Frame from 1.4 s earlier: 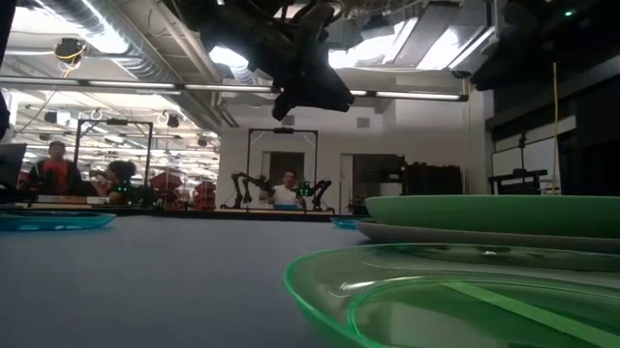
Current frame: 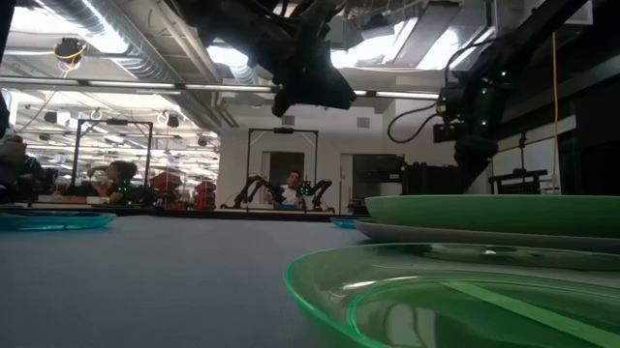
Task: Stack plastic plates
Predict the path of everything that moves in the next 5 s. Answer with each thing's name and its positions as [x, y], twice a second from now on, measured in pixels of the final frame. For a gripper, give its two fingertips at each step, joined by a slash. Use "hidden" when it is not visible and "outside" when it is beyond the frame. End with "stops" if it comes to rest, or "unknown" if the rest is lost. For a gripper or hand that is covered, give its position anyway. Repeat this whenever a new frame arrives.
translucent green plate: hidden hidden hidden hidden hidden hidden hidden hidden [458, 189] [461, 165] [463, 140]
robot's right gripper: [458, 191]/[457, 191] [463, 210]/[460, 209] [464, 211]/[460, 211] [472, 225]/[466, 225] [470, 225]/[468, 225] [468, 225]/[468, 225] [464, 209]/[464, 209] [457, 194]/[457, 194] [449, 179]/[449, 179] [443, 152]/[443, 152] [435, 136]/[435, 136]

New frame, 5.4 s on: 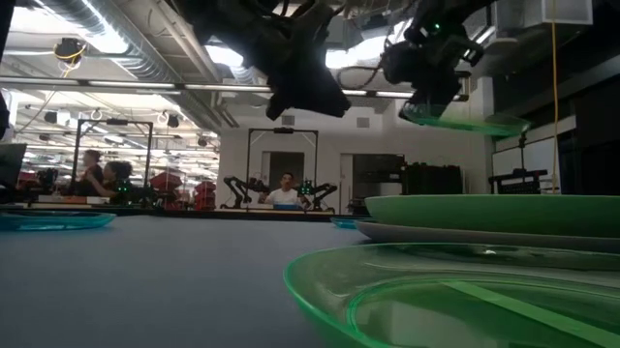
translucent green plate: [465, 120] [502, 98] [541, 110] [559, 159] [517, 178] [492, 196] hidden hidden hidden hidden hidden
robot's left gripper: [345, 112]/[349, 107] [332, 122]/[336, 116] [305, 131]/[306, 125] [301, 124]/[303, 118] [303, 126]/[305, 121] [303, 126]/[304, 121] [303, 126]/[305, 121] [303, 126]/[305, 121] [303, 127]/[305, 121] [306, 134]/[307, 128] [268, 170]/[269, 166]
robot's right gripper: [432, 122]/[432, 122] [437, 103]/[437, 103] [453, 117]/[453, 117] [460, 147]/[460, 147] [428, 155]/[428, 155] [425, 182]/[425, 182] [422, 198]/[422, 198] [421, 197]/[414, 199] [425, 197]/[418, 199] [434, 151]/[427, 153] [460, 96]/[454, 99]

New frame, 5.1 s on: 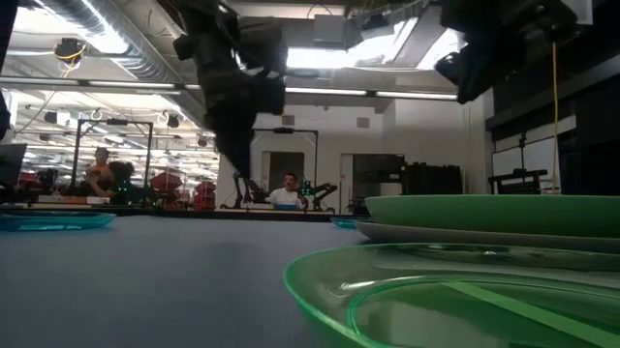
translucent blue plate: [46, 221] [46, 221] [46, 221] [46, 221] [46, 221] [47, 221] [51, 221] [56, 221] [97, 217] [184, 201] [287, 156]
robot's left gripper: [251, 177]/[251, 174] [170, 187]/[167, 185] [139, 180]/[132, 178] [97, 193]/[90, 191] [110, 207]/[103, 207] [88, 219]/[80, 219] [88, 223]/[80, 223] [86, 222]/[85, 222] [124, 212]/[124, 212] [187, 181]/[187, 181] [245, 146]/[245, 146]
robot's right gripper: [467, 98]/[461, 100] [469, 120]/[464, 122] [470, 131]/[466, 133] [471, 132]/[466, 134] [463, 127]/[459, 129] [463, 127]/[459, 129] [463, 127]/[459, 129] [463, 127]/[459, 129] [463, 127]/[459, 129] [461, 130]/[457, 131] [454, 136]/[451, 136]

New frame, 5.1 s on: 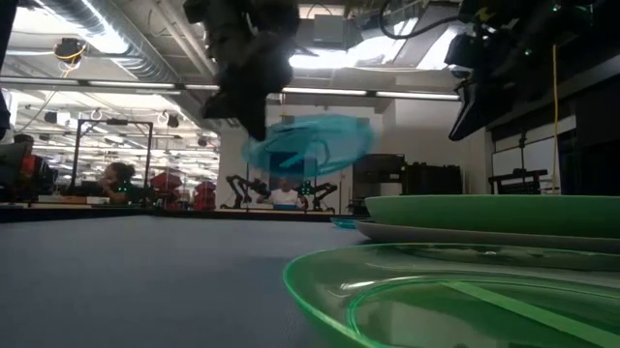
translucent blue plate: [308, 147] [385, 92] [441, 98] [492, 123] [502, 148] [498, 153] [504, 154] [509, 163] [509, 175] hidden hidden
robot's left gripper: [262, 141]/[262, 141] [319, 105]/[319, 105] [363, 112]/[363, 112] [408, 147]/[408, 147] [416, 167]/[416, 167] [415, 170]/[415, 170] [413, 172]/[413, 172] [414, 191]/[414, 191] [415, 192]/[415, 192] [408, 197]/[419, 187] [412, 172]/[424, 161]
robot's right gripper: [453, 137]/[451, 137] [447, 135]/[446, 134] [443, 131]/[443, 130] stops

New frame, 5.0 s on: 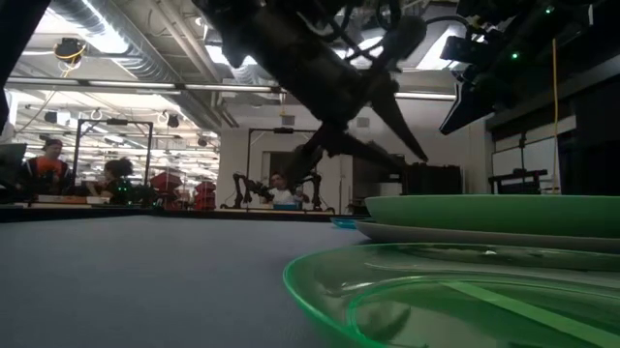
robot's left gripper: [412, 172]/[424, 161] [409, 145]/[418, 135] [399, 151]/[406, 145] stops
robot's right gripper: [442, 130]/[442, 129] [429, 119]/[430, 118] [424, 122]/[432, 126] [414, 160]/[424, 168] [407, 199]/[417, 206] [405, 210]/[415, 218] [401, 216]/[411, 225] [397, 216]/[405, 225] [395, 218]/[403, 226] [397, 221]/[402, 225] [399, 223]/[399, 223]

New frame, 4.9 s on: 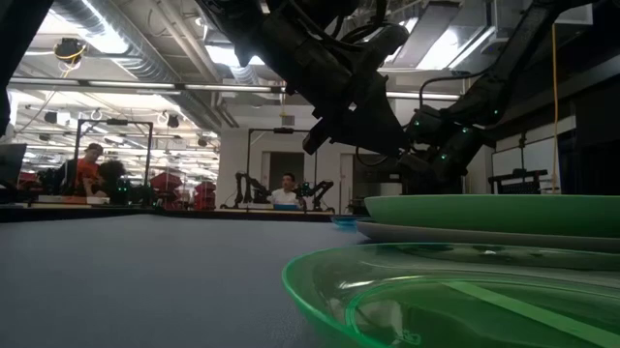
translucent blue plate: [370, 221] [370, 222] [367, 203] [373, 175] [391, 136] [430, 145] [474, 167] [518, 189] [521, 191] hidden hidden
robot's left gripper: [399, 151]/[406, 145] [404, 149]/[411, 142] [385, 169]/[391, 163] [379, 172]/[385, 167] [339, 141]/[344, 139] [296, 123]/[300, 121] stops
robot's right gripper: [399, 223]/[399, 223] [396, 220]/[396, 220] [383, 198]/[383, 198] [377, 161]/[377, 161] [390, 132]/[390, 132] [403, 127]/[403, 127] [429, 170]/[429, 170] [432, 185]/[432, 185] [436, 186]/[436, 186] [438, 185]/[434, 188] [440, 183]/[432, 188]

